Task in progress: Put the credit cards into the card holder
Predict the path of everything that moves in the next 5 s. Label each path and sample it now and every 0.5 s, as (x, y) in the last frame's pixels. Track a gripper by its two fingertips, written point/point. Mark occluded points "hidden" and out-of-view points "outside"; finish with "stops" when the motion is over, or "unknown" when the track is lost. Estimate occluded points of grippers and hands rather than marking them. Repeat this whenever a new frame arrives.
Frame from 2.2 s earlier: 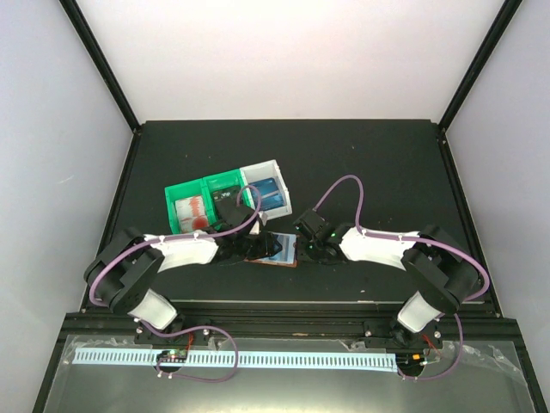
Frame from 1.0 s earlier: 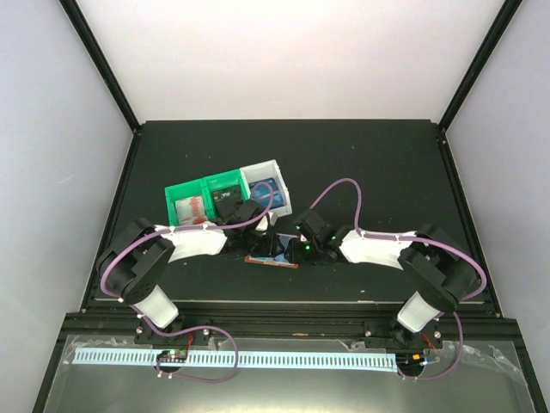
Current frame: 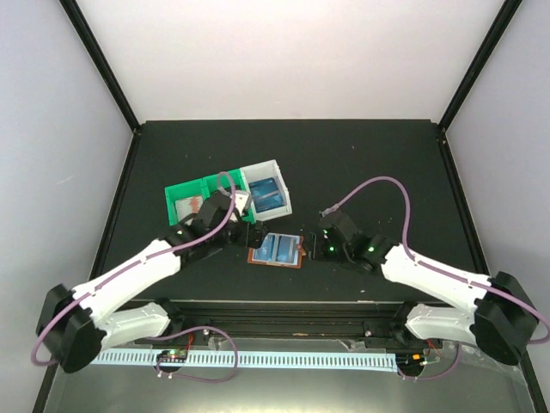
left gripper: (260, 246)/(266, 228) (253, 248)/(258, 234) (253, 255)/(256, 248) (255, 255)/(257, 250) (259, 252)/(260, 248) (257, 251)/(259, 247) (256, 251)/(259, 247) stops
right gripper: (308, 256)/(304, 238) (305, 260)/(304, 241) (292, 261)/(292, 248) (287, 258)/(287, 250) (285, 255)/(284, 250) (281, 254)/(279, 250) (278, 254)/(277, 250) (280, 250)/(278, 244) (287, 246)/(285, 237) (289, 248)/(286, 241) (293, 251)/(289, 245)

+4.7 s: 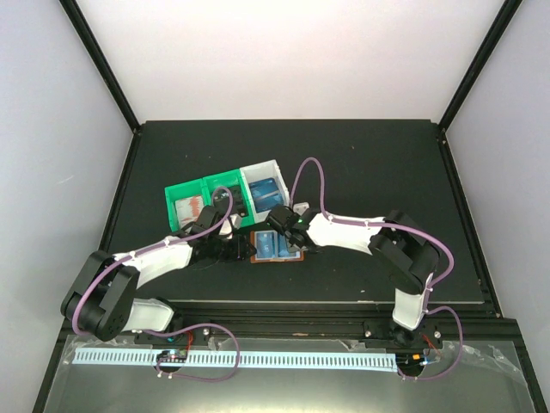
brown leather card holder: (278, 246) (278, 246) (271, 246) (260, 245) (258, 246) (260, 245) (264, 243) (261, 243) stops
left gripper: (254, 254)/(256, 250) (254, 253)/(255, 250) (244, 255)/(245, 246) (238, 256)/(240, 245) (240, 255)/(242, 248) (241, 254)/(242, 249) (242, 253)/(244, 249) (242, 253)/(244, 249) (246, 254)/(247, 249) (248, 254)/(249, 249) (244, 255)/(244, 247)
right gripper: (292, 251)/(288, 245) (294, 251)/(289, 245) (286, 246)/(283, 235) (273, 239)/(271, 223) (254, 240)/(252, 231) (247, 238)/(244, 232) (291, 238)/(289, 223) (286, 243)/(282, 229) (269, 247)/(268, 240) (260, 247)/(260, 242) (254, 247)/(255, 242)

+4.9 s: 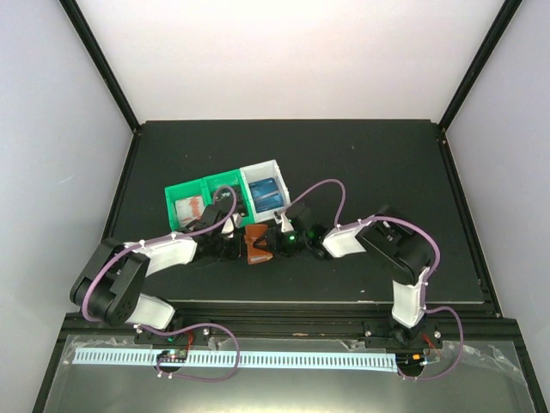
brown leather card holder: (259, 244) (257, 246) (272, 235) hidden (326, 245) (305, 252) (291, 256) (287, 256) (285, 256) stops
left gripper: (245, 255)/(246, 248) (236, 258)/(236, 241) (227, 256)/(230, 238) (224, 247)/(229, 226) (220, 240)/(226, 217) (215, 238)/(222, 213) (219, 241)/(228, 218) (239, 253)/(248, 239) (253, 260)/(260, 252) (258, 260)/(263, 253) (263, 260)/(266, 253)
right gripper: (254, 246)/(255, 241) (254, 252)/(253, 248) (271, 244)/(271, 239) (309, 250)/(307, 242) (306, 260)/(300, 253) (283, 272)/(278, 264) (278, 269)/(274, 260) (294, 263)/(291, 252) (300, 264)/(298, 251) (294, 262)/(291, 250) (289, 262)/(287, 250)

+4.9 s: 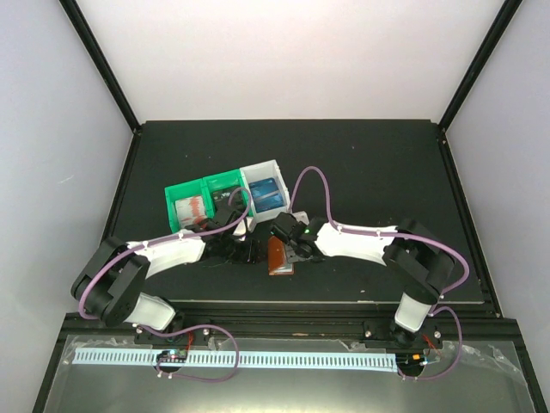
left gripper: (262, 260)/(266, 253) (267, 259)/(270, 253) (274, 259)/(276, 253) (281, 259)/(283, 253) (284, 256)/(286, 250) (284, 256)/(286, 250) (284, 256)/(285, 250) (280, 257)/(282, 251) stops
right gripper: (288, 262)/(285, 250) (297, 262)/(295, 250) (302, 262)/(300, 249) (304, 262)/(303, 246) (305, 262)/(303, 247) (305, 260)/(303, 245) (305, 260)/(303, 245) (297, 261)/(294, 244) (291, 262)/(288, 244) (289, 262)/(286, 243) (286, 261)/(283, 241)

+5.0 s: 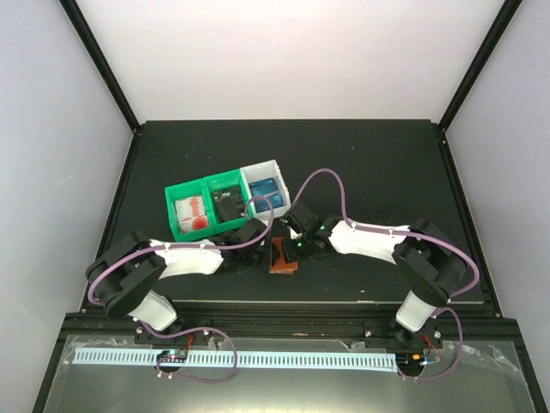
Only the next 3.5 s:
left gripper: (278, 257)/(280, 252) (277, 259)/(279, 254) (277, 264)/(279, 259) (276, 264)/(279, 259) (276, 264)/(278, 259) (262, 261)/(263, 246) (223, 250)/(226, 226) (192, 240)/(198, 215)
right gripper: (286, 261)/(283, 241) (286, 260)/(283, 240) (288, 259)/(284, 240) (287, 258)/(283, 239) (288, 257)/(283, 239) (298, 245)/(294, 223) (344, 239)/(344, 211) (388, 242)/(391, 212)

